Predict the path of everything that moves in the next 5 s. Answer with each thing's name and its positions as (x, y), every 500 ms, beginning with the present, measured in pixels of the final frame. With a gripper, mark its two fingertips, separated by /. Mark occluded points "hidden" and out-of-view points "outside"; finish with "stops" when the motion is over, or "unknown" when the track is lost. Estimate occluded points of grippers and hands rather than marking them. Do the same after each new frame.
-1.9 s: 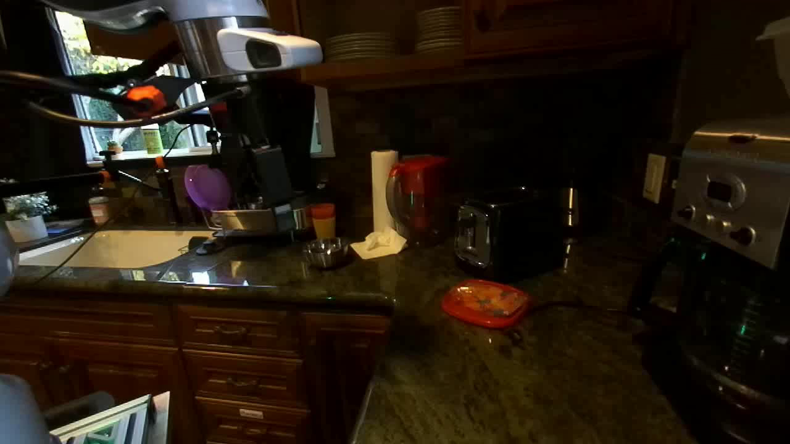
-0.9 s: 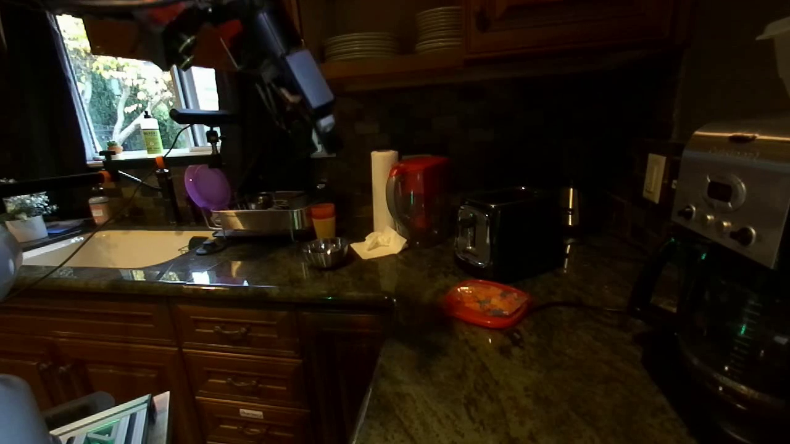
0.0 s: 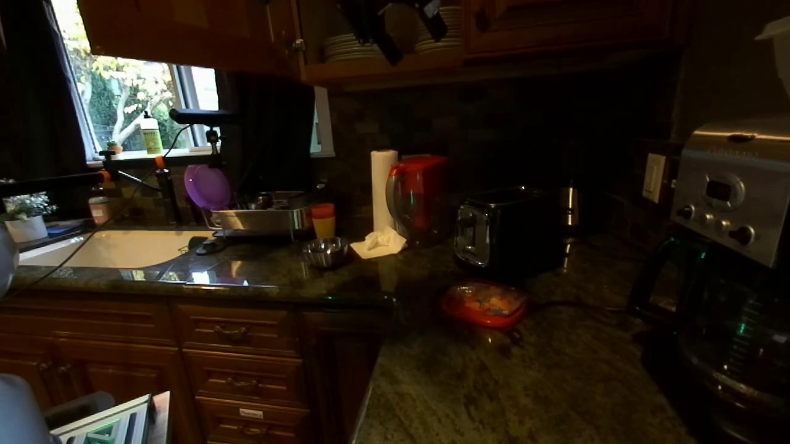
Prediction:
gripper: (443, 37)/(402, 62) outside/(423, 20) outside/(431, 6) outside outside outside outside (479, 4)/(452, 15) outside/(464, 14) outside outside

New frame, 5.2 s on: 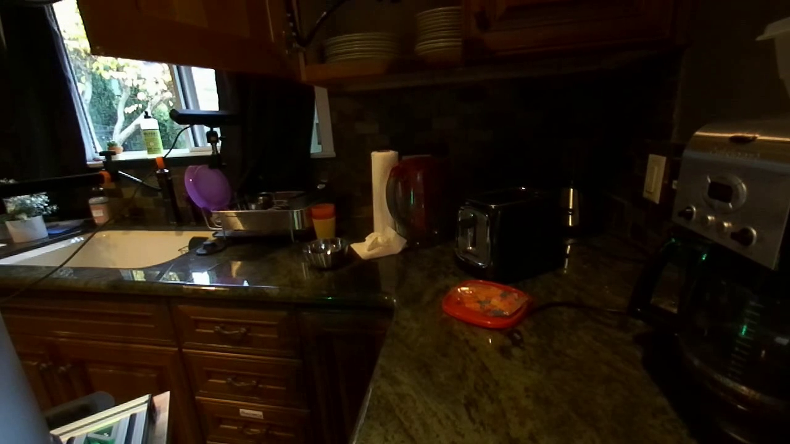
wooden cabinet door: (570, 25) (570, 25) (570, 25) (570, 25) (570, 25) (570, 25) (571, 25) (572, 25) (574, 25) (577, 24) (588, 21)
gripper: outside outside (438, 5)/outside (441, 14)/(421, 7) (443, 14)/(422, 9) (452, 19)/(430, 17) (467, 16)/(443, 17) (487, 18)/(462, 24) (494, 5)/(473, 14) outside/(488, 1) outside

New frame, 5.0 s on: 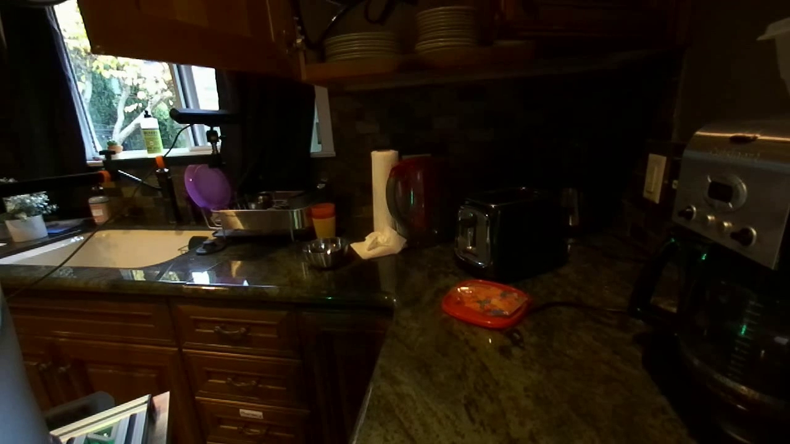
wooden cabinet door: (588, 21) (599, 19) (599, 19) (599, 19) (599, 19) (599, 19) (599, 19) (604, 18) (630, 15) (667, 13) (683, 15)

